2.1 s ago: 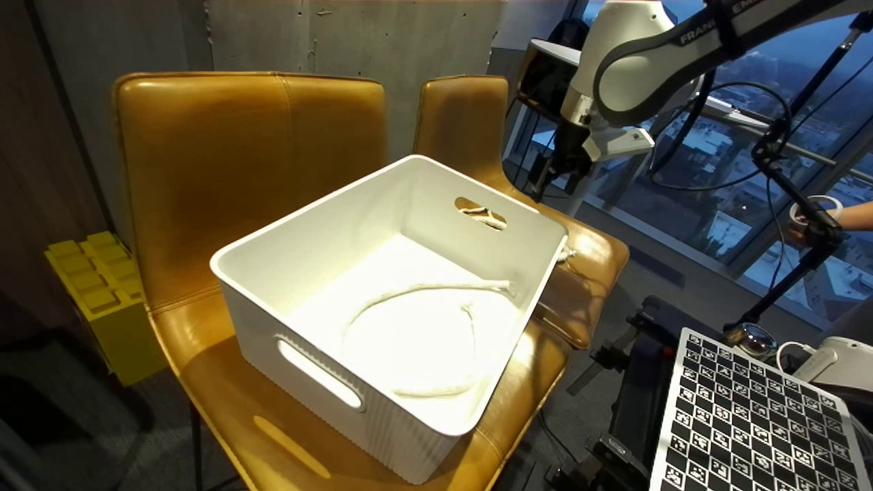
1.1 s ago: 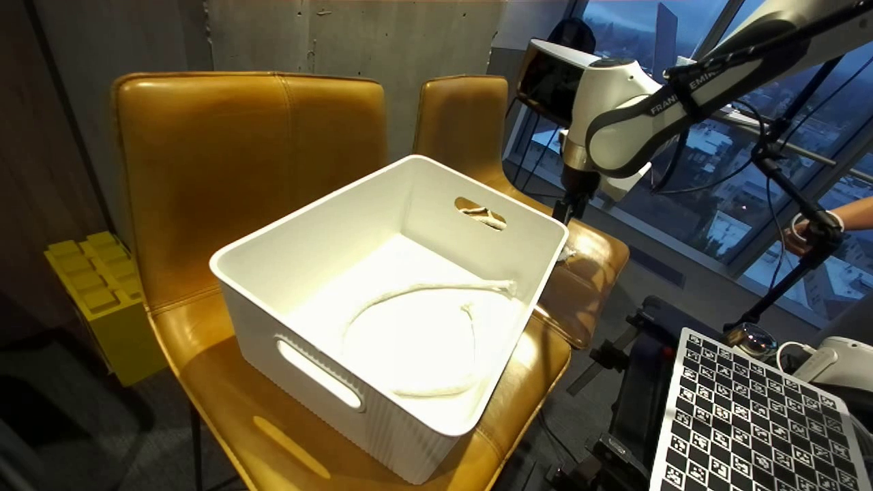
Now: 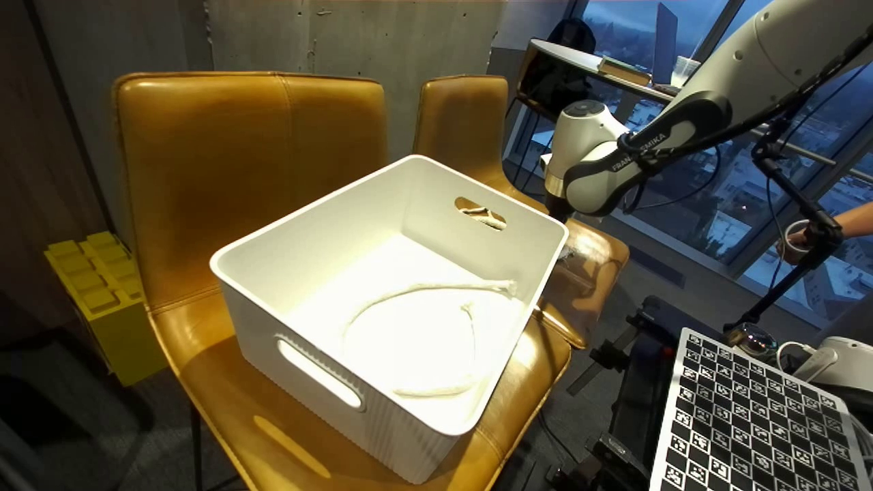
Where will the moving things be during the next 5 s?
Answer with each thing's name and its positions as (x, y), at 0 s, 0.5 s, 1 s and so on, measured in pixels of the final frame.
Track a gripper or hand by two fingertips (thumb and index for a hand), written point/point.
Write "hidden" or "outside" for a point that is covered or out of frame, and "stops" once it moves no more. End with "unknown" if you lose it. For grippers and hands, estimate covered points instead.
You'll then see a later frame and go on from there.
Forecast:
thick white braided rope: hidden hidden hidden hidden (535, 141) (524, 85) (518, 86) (491, 105) (448, 161) (413, 227) (404, 257)
white VR controller: (799, 241) (838, 235) (865, 202) hidden hidden hidden hidden hidden hidden hidden hidden
human hand: (795, 239)/(780, 247) (830, 233)/(815, 242) (854, 205)/(839, 214) outside outside outside outside outside outside (867, 197)/(855, 206) (871, 196)/(864, 206)
gripper: (558, 232)/(548, 247) (558, 233)/(557, 235) (558, 240)/(557, 242) (549, 191)/(547, 192) (556, 95)/(554, 97) outside (552, 0)/(548, 1) (501, 17)/(497, 17) (456, 81)/(452, 83) (454, 145)/(450, 147) (459, 170)/(448, 177)

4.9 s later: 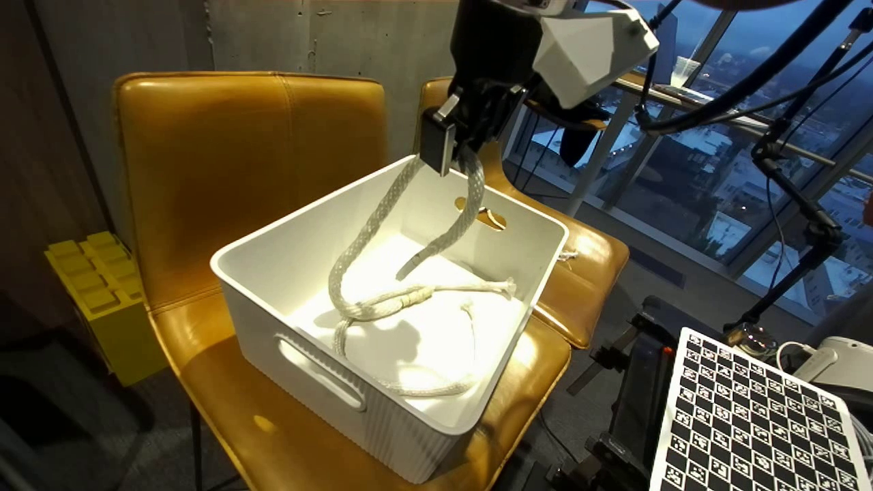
thick white braided rope: (405, 244) (403, 294) stops
white VR controller: hidden hidden (848, 184) (833, 188) (807, 195) (784, 203) (771, 214) (770, 224) (771, 230) (776, 230) (793, 224)
human hand: (872, 200)/(866, 210) (869, 185)/(857, 195) (847, 185)/(829, 192) (822, 190)/(802, 196) (798, 197)/(778, 203) (777, 204)/(757, 205) (765, 216)/(745, 214) (764, 227)/(744, 228) (766, 232)/(746, 235) (770, 233)/(750, 236) (787, 227)/(768, 232)
gripper: (458, 169)/(453, 172) (481, 162)/(451, 177) (554, 129)/(520, 137) (583, 151)/(557, 152) (553, 156)/(528, 156) (506, 156)/(481, 155) (481, 176)/(455, 174) (478, 207)/(451, 205) (485, 227)/(459, 226) (483, 227)/(463, 227) (482, 228)/(478, 228)

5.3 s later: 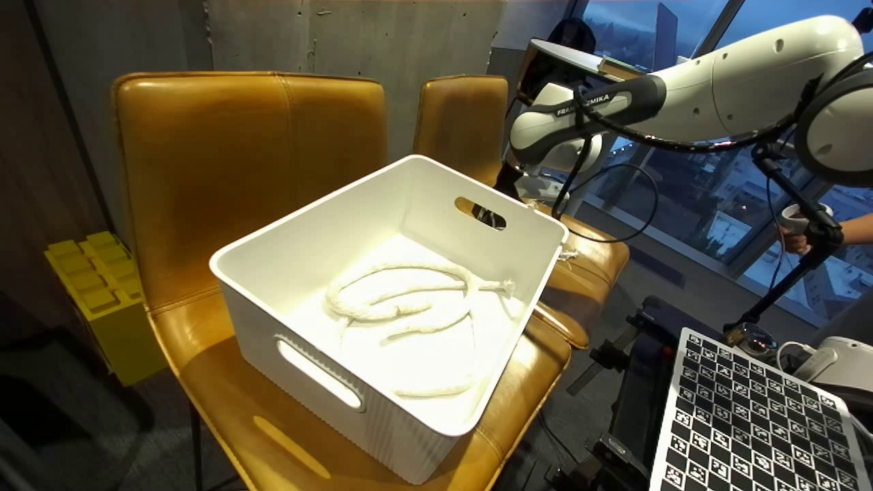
thin white cord: hidden hidden (498, 207) (501, 183) (500, 156) (519, 143) (536, 166) (507, 224) (479, 282) (464, 315) (464, 315)
white VR controller: (802, 221) (854, 199) hidden hidden hidden hidden hidden hidden hidden hidden (867, 181)
human hand: (797, 224)/(779, 229) (846, 203)/(825, 207) outside outside outside outside outside outside outside outside (864, 186)/(848, 186)
gripper: (488, 228)/(488, 228) (500, 221)/(500, 221) (499, 181)/(499, 181) (499, 129)/(499, 129) (496, 76)/(496, 76) outside outside outside (579, 26)/(573, 24) (603, 62)/(577, 54) (605, 109)/(571, 99)

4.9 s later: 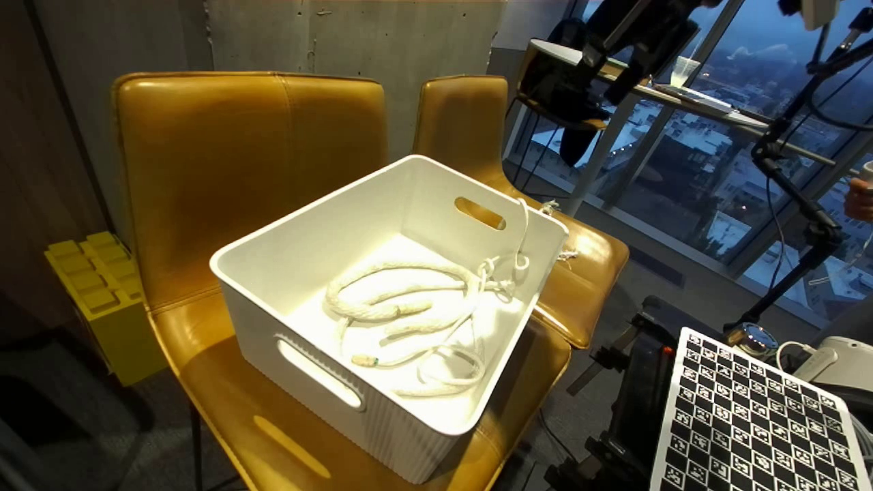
white VR controller: (869, 179) (855, 193) (846, 196) (839, 197) (835, 203) (841, 209) (848, 214) (851, 212) (851, 207) (854, 209) (856, 212)
human hand: (866, 184)/(851, 184) (848, 196)/(829, 196) (838, 200)/(817, 199) (833, 201)/(812, 201) (831, 207)/(812, 206) (838, 210)/(818, 208) (845, 214)/(825, 210) (847, 210)/(826, 206) (846, 204)/(824, 200) (849, 206)/(829, 202) (852, 208)/(834, 204)
gripper: (608, 101)/(575, 90) (583, 163)/(548, 159) (576, 188)/(541, 185) (566, 186)/(532, 182) (546, 187)/(512, 179) (528, 206)/(492, 195) (513, 216)/(475, 201) (513, 221)/(474, 202) (523, 213)/(484, 189) (521, 205)/(481, 178) (514, 216)/(472, 187)

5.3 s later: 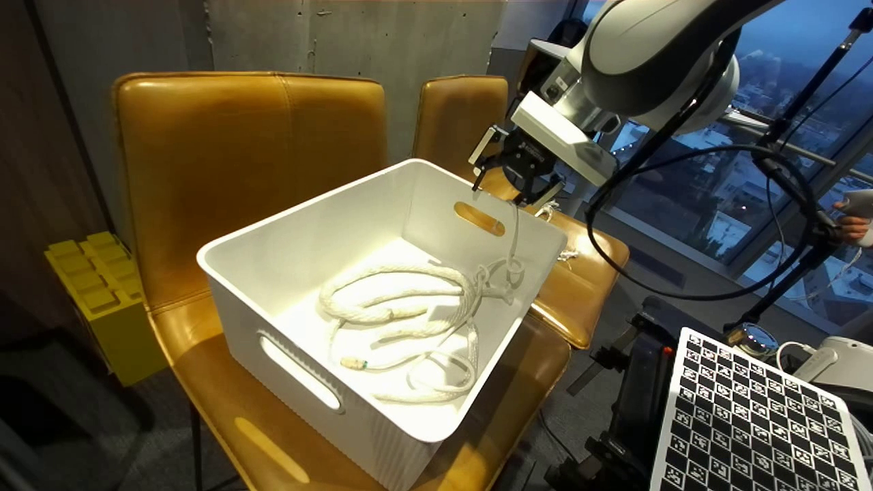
thin white cord: (456, 318) (452, 314) (449, 311) (452, 293) (455, 276) (459, 261) (465, 285) (452, 313) (439, 321) stops
human hand: (854, 209)/(836, 205) (863, 196)/(848, 192) (872, 184)/(861, 179) outside outside outside outside outside (870, 194)/(859, 203) (859, 199)/(842, 201) (847, 205)/(825, 199)
gripper: (505, 212)/(474, 190) (492, 200)/(485, 195) (490, 194)/(486, 191) (477, 139)/(472, 136) (470, 84)/(464, 77) (479, 138)/(472, 133) (495, 174)/(489, 170) (497, 170)/(480, 160) (531, 161)/(486, 129) (562, 149)/(520, 116) (553, 171)/(514, 144)

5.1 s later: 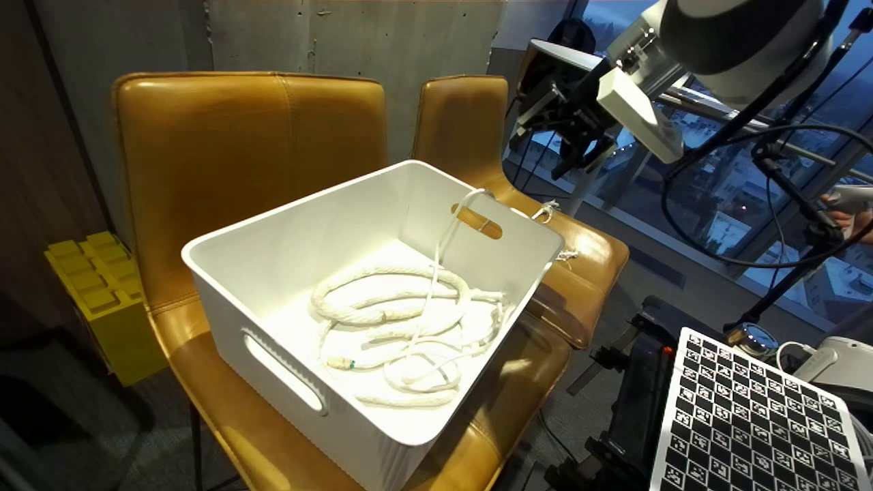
thin white cord: (439, 321) (439, 321) (439, 321) (439, 321) (439, 321) (439, 321) (439, 319) (439, 314) (438, 309) (439, 304) (441, 300)
gripper: (551, 176)/(512, 149) (532, 187)/(494, 162) (522, 191)/(484, 166) (516, 198)/(477, 169) (516, 202)/(477, 173) (512, 212)/(472, 182) (496, 220)/(474, 205) (485, 214)/(483, 213) (478, 185)/(476, 183) (479, 151)/(476, 150) (485, 162)/(482, 160)

